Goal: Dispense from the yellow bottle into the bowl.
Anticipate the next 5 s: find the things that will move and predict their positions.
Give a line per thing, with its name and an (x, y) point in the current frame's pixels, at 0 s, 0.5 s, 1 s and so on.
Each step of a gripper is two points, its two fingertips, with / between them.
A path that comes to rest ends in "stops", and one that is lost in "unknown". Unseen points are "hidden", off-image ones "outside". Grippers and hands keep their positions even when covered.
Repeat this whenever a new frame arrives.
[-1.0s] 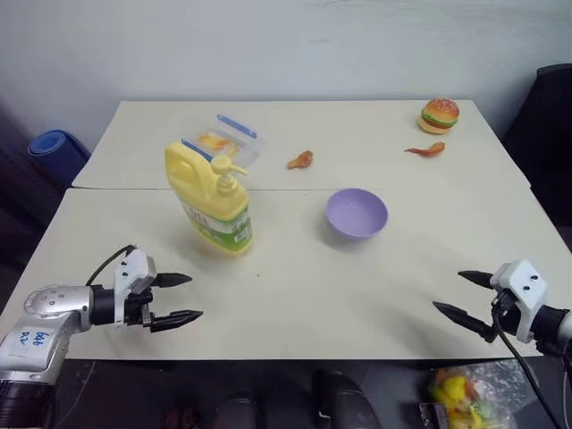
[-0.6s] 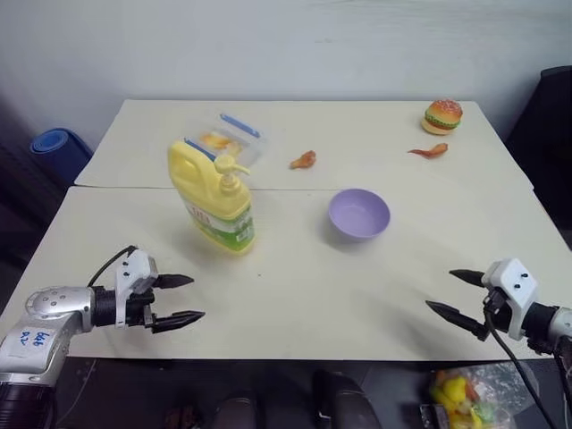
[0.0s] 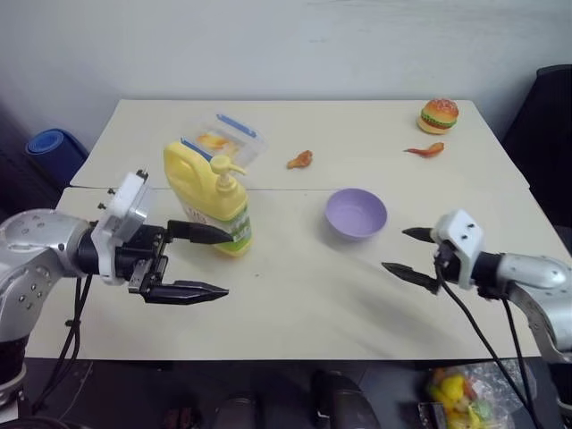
purple bowl: (357, 214) (355, 213) (359, 213) (353, 212) (311, 198) (286, 193) (275, 194) (277, 197) (275, 198) stops
left gripper: (234, 239)/(230, 291) (232, 222)/(223, 280) (228, 217)/(219, 275) (221, 190)/(214, 243) (189, 125)/(189, 149) (219, 136)/(218, 141) (224, 151)/(224, 155) (233, 149)/(233, 154) (235, 143)/(234, 147) (238, 146)/(237, 151) (238, 157)/(237, 160)
right gripper: (401, 231)/(381, 263) (361, 227)/(347, 253) (346, 227)/(338, 240) (342, 228)/(336, 236) (311, 217)/(306, 229) (293, 215)/(289, 228) (286, 217)/(282, 231) (288, 221)/(285, 236) (287, 223)/(284, 238) stops

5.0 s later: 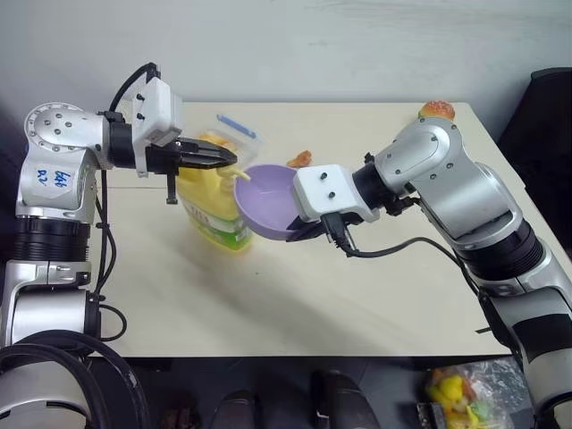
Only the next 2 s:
purple bowl: (274, 202) (272, 201) (274, 202) (299, 218) (329, 237)
left gripper: (238, 157)/(237, 161) (235, 159)/(234, 163) (233, 157)/(232, 161) (213, 173)/(209, 199) (187, 190)/(181, 245)
right gripper: (288, 227)/(285, 241) (285, 226)/(282, 240) (287, 225)/(285, 240) (305, 242)/(303, 253) (328, 262)/(325, 270)

